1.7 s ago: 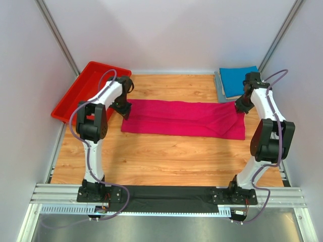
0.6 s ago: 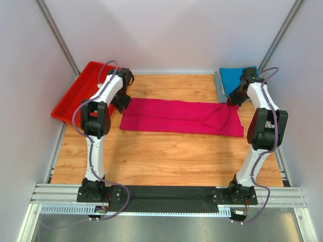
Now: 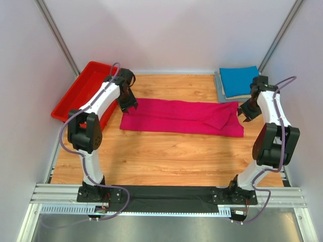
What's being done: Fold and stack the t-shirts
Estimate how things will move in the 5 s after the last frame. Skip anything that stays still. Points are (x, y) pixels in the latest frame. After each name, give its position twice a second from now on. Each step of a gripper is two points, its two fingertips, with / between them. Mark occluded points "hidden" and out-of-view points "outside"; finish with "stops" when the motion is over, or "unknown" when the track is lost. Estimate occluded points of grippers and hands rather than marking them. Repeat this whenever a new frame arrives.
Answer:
magenta t-shirt: (181, 117) (181, 117) (182, 124) (178, 132) stops
robot's left gripper: (129, 113)/(135, 110) (134, 121)/(140, 120) (130, 128)/(136, 127) (123, 138)/(131, 137) (131, 140)/(139, 138) stops
robot's right gripper: (240, 116)/(245, 121) (238, 127)/(240, 129) (241, 137)/(243, 139) (247, 141)/(249, 144) (217, 138)/(223, 146) (212, 134)/(218, 141) (216, 137)/(220, 142) (216, 141)/(219, 144) (218, 140)/(218, 140) (213, 134)/(215, 136) (214, 132)/(214, 132)

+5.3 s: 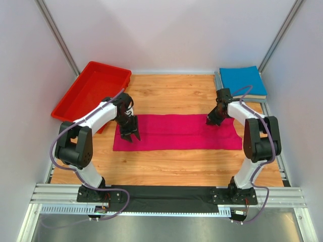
magenta t-shirt: (178, 132) (178, 132) (178, 132) (176, 134) (179, 136) (179, 137) (170, 136) (162, 131) (155, 125) (156, 127) (157, 129)
robot's left gripper: (133, 142)/(140, 140) (133, 143)/(140, 140) (132, 141)/(139, 139) (126, 153)/(133, 152) (121, 157)/(129, 155) (135, 132)/(142, 131) (120, 148)/(127, 146) (110, 142)/(118, 139) (136, 147)/(142, 145) (148, 160)/(155, 159) (155, 163)/(163, 161)
robot's right gripper: (207, 124)/(207, 124) (200, 118)/(200, 118) (198, 114)/(200, 116) (214, 140)/(216, 142) (220, 141)/(223, 143) (218, 124)/(222, 128) (208, 123)/(212, 126) (190, 102)/(195, 104) (179, 90)/(184, 93) (195, 85)/(201, 89) (198, 99)/(203, 104)

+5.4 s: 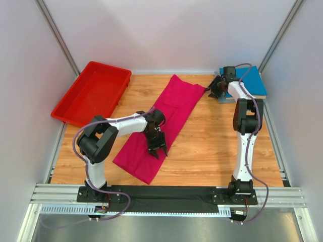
magenta t-shirt: (158, 130) (160, 130) (162, 128) (164, 127) (164, 127) (164, 127) (164, 127) (164, 127) (170, 131) (174, 133) (174, 134)
robot's left gripper: (159, 159)/(167, 156) (164, 159)/(172, 156) (166, 158)/(173, 156) (170, 153)/(179, 151) (132, 141)/(141, 140) (120, 159)/(128, 158) (119, 161)/(126, 161) (117, 158)/(127, 157) (131, 173)/(141, 171) (137, 181)/(147, 179) (140, 183)/(147, 182)
robot's right gripper: (206, 91)/(210, 95) (207, 87)/(209, 90) (207, 86)/(207, 86) (206, 80)/(208, 84) (190, 103)/(196, 107) (165, 163)/(170, 165) (157, 177)/(165, 179) (166, 181)/(166, 181) (186, 186)/(186, 186) (190, 187)/(190, 187) (190, 187)/(190, 187)

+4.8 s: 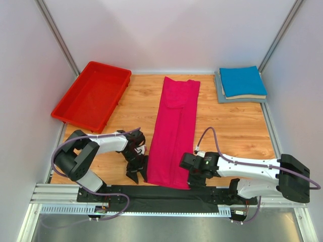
magenta t-shirt: (174, 134) (174, 134) (175, 130) (177, 124) (176, 118) (177, 113) stops
robot's left gripper: (139, 183)/(147, 181) (145, 182)/(145, 182) (147, 178)/(147, 178) (152, 155)/(152, 155) (154, 123)/(154, 123) (158, 112)/(158, 112) (160, 108)/(160, 108) (159, 107)/(159, 107) (149, 106)/(154, 102) (149, 129)/(155, 126) (153, 140)/(156, 139)
robot's right gripper: (190, 187)/(190, 187) (191, 187)/(191, 187) (193, 185)/(193, 185) (196, 162)/(196, 162) (196, 134)/(196, 134) (198, 117)/(198, 117) (199, 113)/(199, 113) (197, 112)/(197, 112) (197, 109)/(203, 111) (191, 128)/(197, 130) (191, 141)/(195, 142)

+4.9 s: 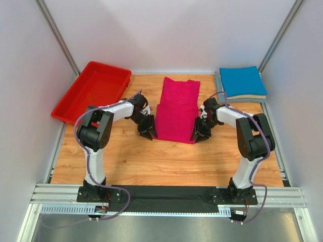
magenta t-shirt: (177, 111) (177, 111) (176, 115) (174, 117) (174, 118) (174, 119) (173, 124) stops
robot's left gripper: (153, 139)/(157, 137) (154, 139)/(154, 139) (150, 143)/(150, 143) (149, 146)/(149, 146) (150, 147)/(150, 147) (149, 148)/(149, 148) (145, 153)/(145, 153) (144, 153)/(150, 150) (144, 156)/(150, 153) (148, 155)/(148, 155) (147, 146)/(147, 146)
robot's right gripper: (191, 140)/(195, 142) (192, 142)/(193, 142) (190, 143)/(194, 145) (188, 141)/(191, 143) (187, 142)/(190, 144) (187, 145)/(187, 145) (188, 153)/(188, 153) (188, 156)/(193, 159) (185, 159)/(189, 162) (189, 160)/(189, 160) (194, 154)/(194, 154)

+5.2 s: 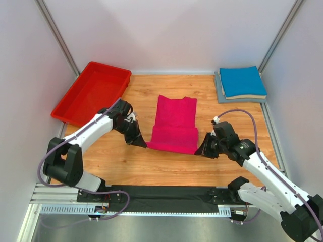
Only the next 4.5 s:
magenta t-shirt: (175, 126) (176, 125) (176, 121) (175, 116) (178, 112) (181, 109) stops
robot's left gripper: (146, 146)/(146, 146) (149, 131)/(149, 131) (156, 107)/(156, 107) (160, 96)/(160, 96) (170, 83)/(171, 82) (156, 87)/(160, 82) (157, 107)/(163, 105) (155, 115)/(156, 115) (150, 123)/(151, 122) (155, 108)/(159, 107)
robot's right gripper: (196, 154)/(196, 154) (199, 149)/(199, 149) (201, 125)/(201, 125) (199, 112)/(199, 112) (202, 105)/(203, 106) (206, 109)/(209, 111) (201, 121)/(206, 125) (200, 127)/(205, 131) (202, 133)/(208, 137) (202, 135)/(209, 139)

